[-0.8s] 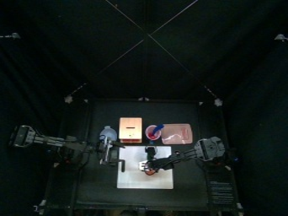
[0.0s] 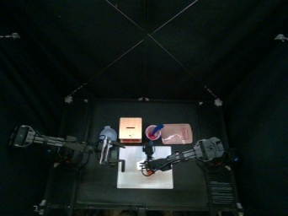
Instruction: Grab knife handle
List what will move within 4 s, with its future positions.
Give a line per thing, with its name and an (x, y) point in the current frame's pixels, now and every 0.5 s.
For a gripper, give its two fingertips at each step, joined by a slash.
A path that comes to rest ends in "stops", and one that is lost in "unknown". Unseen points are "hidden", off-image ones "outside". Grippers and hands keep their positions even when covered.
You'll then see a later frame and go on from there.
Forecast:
robot's left gripper: (123, 149)/(120, 161) (124, 149)/(121, 161) (124, 148)/(121, 160) (125, 144)/(123, 156) stops
robot's right gripper: (142, 166)/(152, 165) (149, 167)/(159, 163) (157, 167)/(161, 158) (156, 162)/(159, 153) (158, 159)/(162, 151) (162, 153)/(166, 144) (157, 145)/(161, 137) (151, 143)/(154, 134) (150, 142)/(153, 133)

